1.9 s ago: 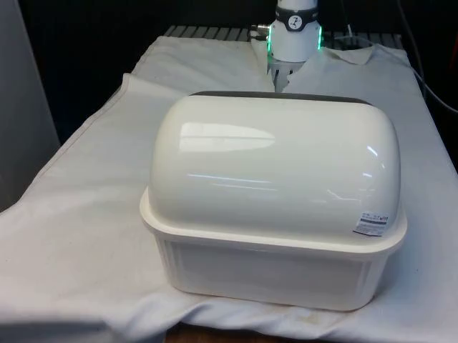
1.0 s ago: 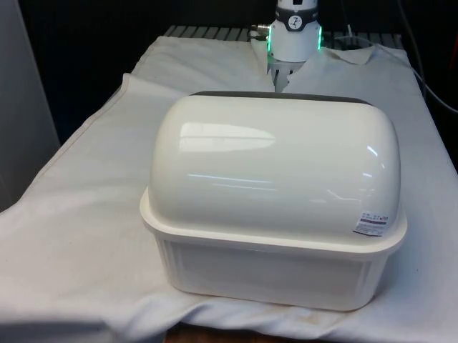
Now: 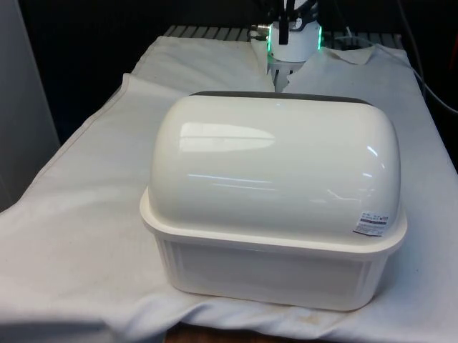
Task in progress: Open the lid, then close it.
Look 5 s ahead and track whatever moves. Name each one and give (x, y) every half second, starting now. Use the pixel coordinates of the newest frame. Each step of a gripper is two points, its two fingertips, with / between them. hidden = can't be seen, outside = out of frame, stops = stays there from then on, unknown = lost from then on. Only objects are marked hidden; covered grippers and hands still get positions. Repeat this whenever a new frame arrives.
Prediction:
black robot gripper: (281, 44)/(286, 44) (274, 76)/(278, 76) (267, 99)/(272, 99) (263, 115)/(268, 115) (261, 121)/(266, 121) (260, 125)/(266, 125) (261, 128)/(266, 128) (261, 123)/(266, 123) (261, 115)/(267, 115) (261, 107)/(267, 107) (260, 97)/(266, 97)

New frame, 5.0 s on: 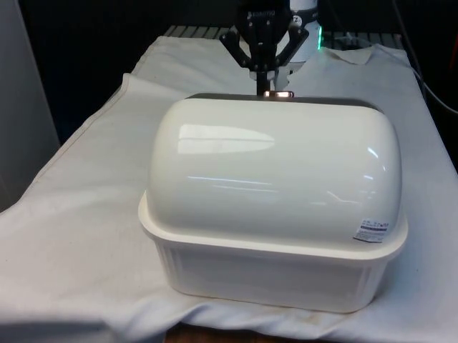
black robot gripper: (260, 97)/(266, 97) (256, 91)/(263, 91) (254, 75)/(262, 75) (249, 75)/(257, 75) (248, 90)/(257, 90) (258, 99)/(266, 99) (265, 103)/(273, 103) (272, 96)/(281, 96) (289, 93)/(297, 93) (306, 100)/(313, 100) (317, 103)/(323, 103)

